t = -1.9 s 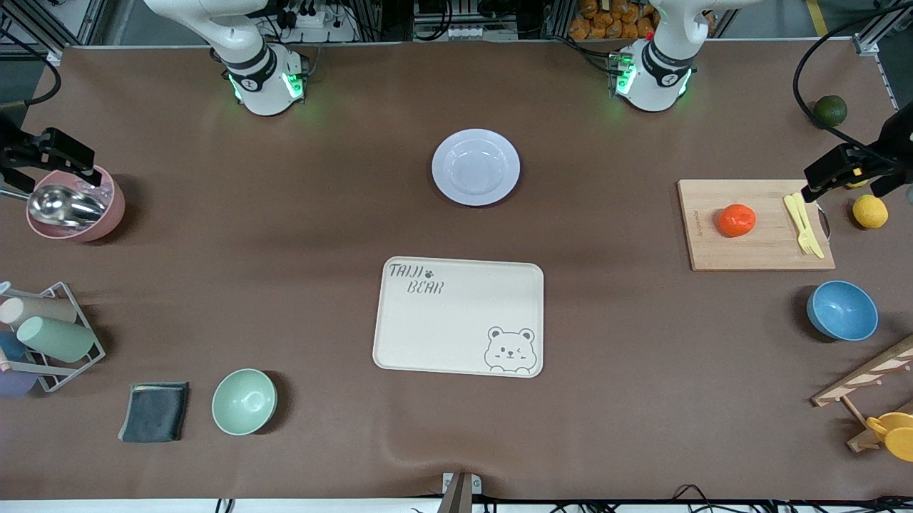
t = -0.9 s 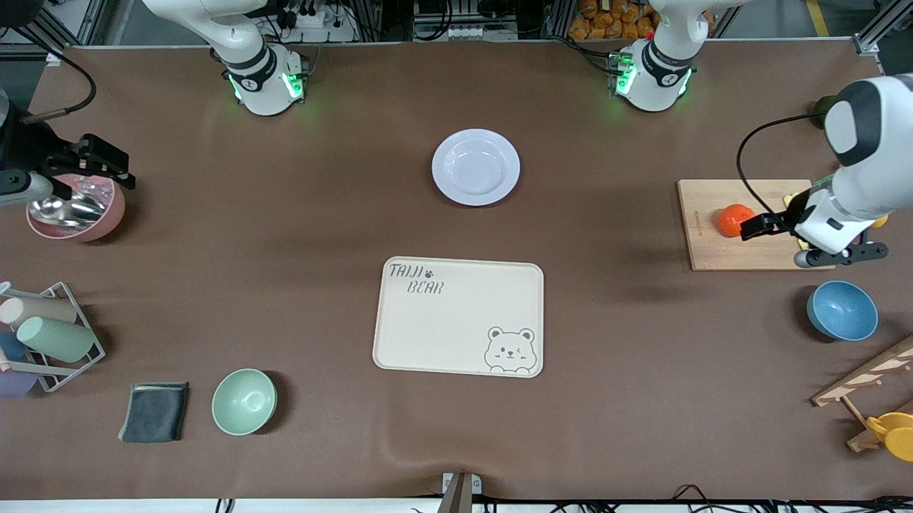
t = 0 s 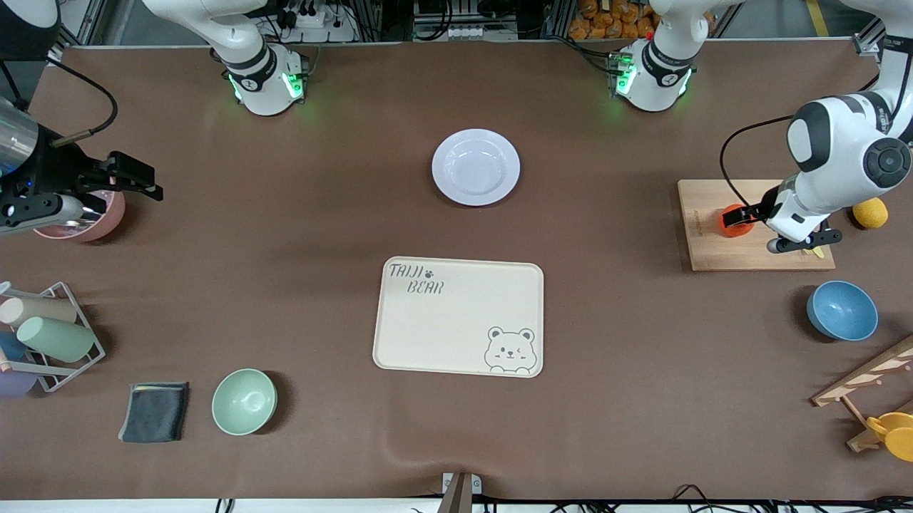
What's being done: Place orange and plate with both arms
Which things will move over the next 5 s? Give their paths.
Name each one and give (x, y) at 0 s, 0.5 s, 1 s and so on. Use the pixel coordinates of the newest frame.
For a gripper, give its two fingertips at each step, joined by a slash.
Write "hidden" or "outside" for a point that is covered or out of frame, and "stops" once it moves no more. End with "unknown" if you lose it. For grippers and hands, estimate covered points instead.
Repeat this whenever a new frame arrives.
orange: (736, 219) (736, 219) (736, 219) (736, 219) (735, 221) (729, 224) (713, 228) (673, 223) (632, 210) (591, 198) (552, 186)
robot's left gripper: (729, 223)/(766, 216) (727, 222)/(763, 214) (722, 227)/(757, 219) (722, 224)/(755, 216) (723, 223)/(748, 217) (714, 228)/(741, 223) (700, 230)/(728, 226) (659, 226)/(687, 216) (616, 219)/(641, 202) (580, 210)/(601, 188) (539, 198)/(558, 174)
robot's right gripper: (108, 207)/(160, 195) (112, 212)/(162, 200) (117, 213)/(167, 200) (117, 214)/(167, 201) (118, 217)/(168, 204) stops

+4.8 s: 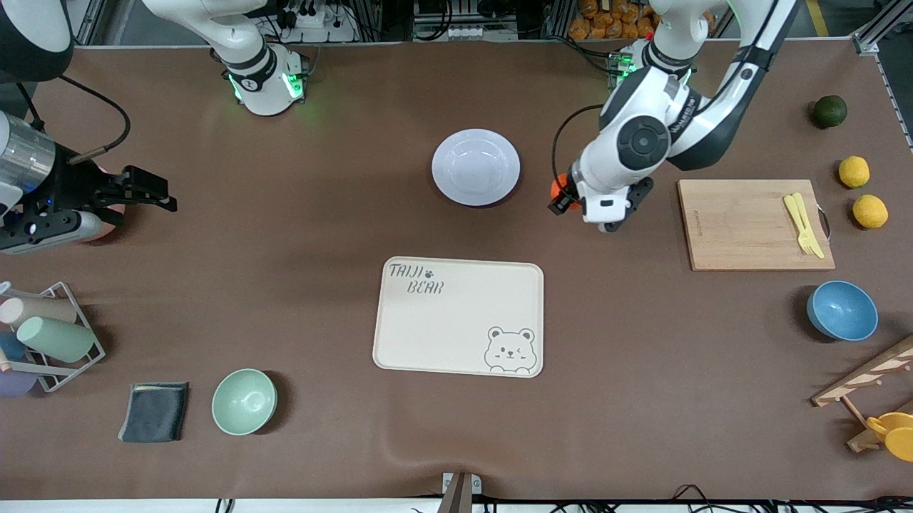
orange: (568, 190) (518, 180) (496, 167) (483, 161) (477, 164) (481, 174) stops
robot's left gripper: (555, 202)/(575, 179) (508, 192)/(526, 167) (486, 177)/(504, 152) (467, 167)/(483, 144) (467, 173)/(482, 151) (468, 191)/(486, 163) (485, 194)/(510, 160) (644, 262)/(670, 222) (779, 247)/(823, 217) (815, 237)/(868, 218) (844, 204)/(901, 186)
robot's right gripper: (124, 219)/(173, 206) (124, 219)/(174, 206) (124, 220)/(174, 206) (125, 220)/(174, 206) (126, 220)/(176, 207) (134, 220)/(183, 206) (176, 216)/(223, 199) (212, 210)/(253, 194) (255, 202)/(295, 187) (281, 184)/(320, 173) (322, 177)/(356, 168)

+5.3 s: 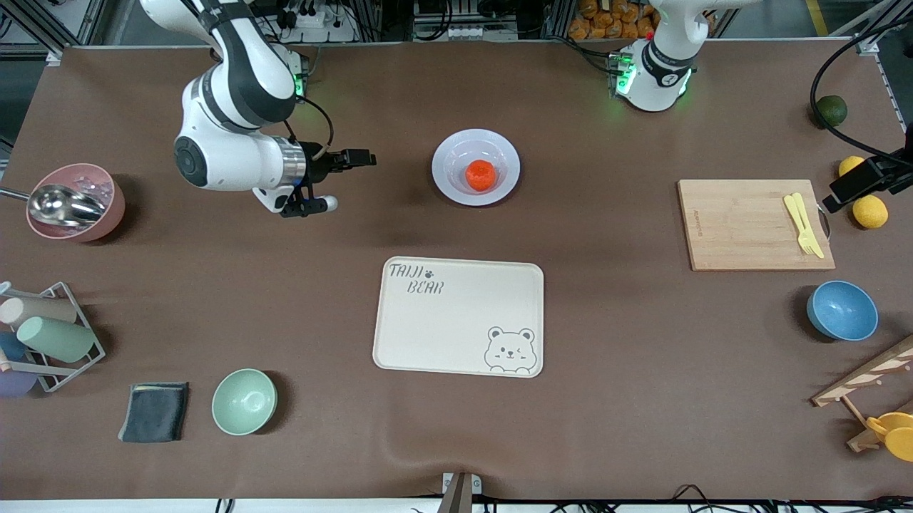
white plate: (475, 167) (475, 167) (475, 167) (475, 167) (475, 167) (475, 167) (475, 167) (476, 167) (480, 169) (483, 171) (492, 175)
robot's left gripper: (831, 207)/(886, 189) (812, 203)/(869, 187) (776, 183)/(834, 173) (773, 182)/(832, 172) (778, 168)/(838, 158) (782, 165)/(842, 155) (782, 164)/(843, 154) (786, 165)/(847, 155) (781, 164)/(846, 154) (778, 174)/(842, 165) (776, 176)/(839, 167)
robot's right gripper: (341, 167)/(373, 160) (362, 160)/(391, 157) (381, 157)/(404, 154) (400, 158)/(417, 153) (421, 155)/(439, 150) (424, 155)/(442, 151) (431, 158)/(448, 156) (440, 160)/(458, 159) (447, 163)/(461, 162) (460, 165)/(462, 165) (469, 168)/(471, 168)

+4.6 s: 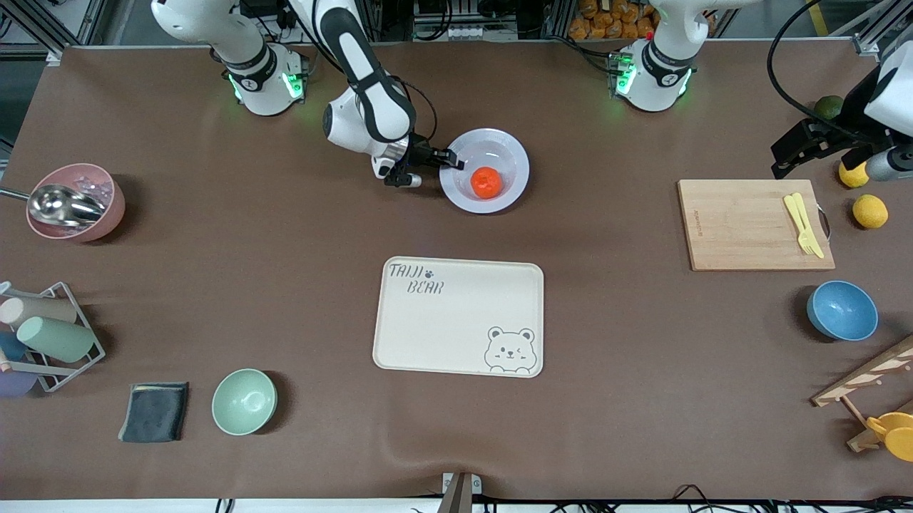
orange: (486, 182) (495, 188) (509, 215) (506, 248) (498, 271) (485, 285) (472, 299) (469, 306) (469, 310) stops
white plate: (484, 171) (493, 175) (510, 202) (508, 235) (499, 258) (485, 272) (471, 286) (468, 293) (468, 299) stops
robot's left gripper: (778, 174)/(842, 165) (776, 176)/(839, 167) (757, 174)/(816, 169) (762, 174)/(821, 167) (766, 184)/(823, 176) (770, 184)/(827, 175) (773, 186)/(830, 177) (769, 191)/(826, 182) stops
robot's right gripper: (461, 165)/(463, 165) (470, 170)/(472, 170) (487, 193)/(488, 193) (490, 231)/(492, 231) (463, 249)/(465, 249) (440, 275)/(442, 275) (437, 285)/(440, 285) (436, 291)/(439, 291) (438, 296)/(440, 296) (429, 301)/(445, 301) (410, 306)/(438, 304)

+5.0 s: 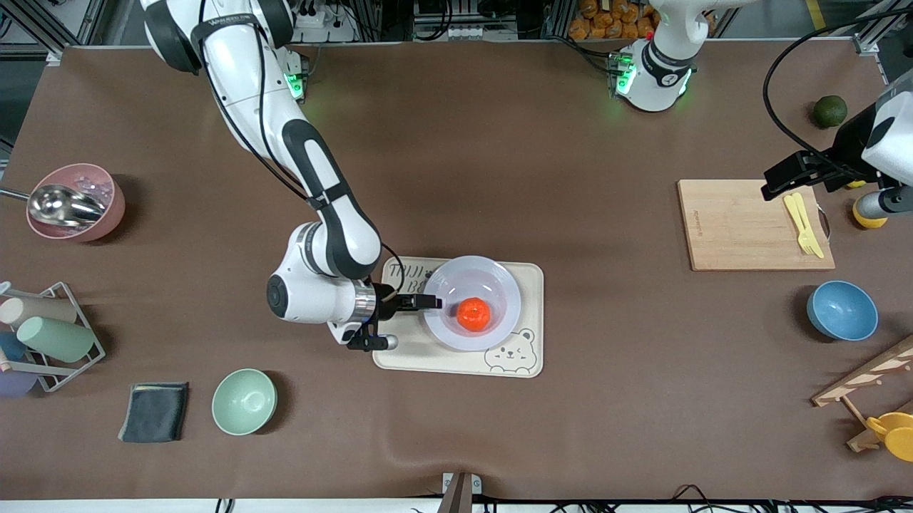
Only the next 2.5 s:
robot's left gripper: (767, 195)/(824, 186) (770, 193)/(827, 185) (779, 178)/(838, 169) stops
robot's right gripper: (411, 306)/(439, 304) (360, 305)/(391, 297) (273, 292)/(313, 277) (149, 248)/(197, 232) (61, 173)/(119, 164) (50, 162)/(110, 161)

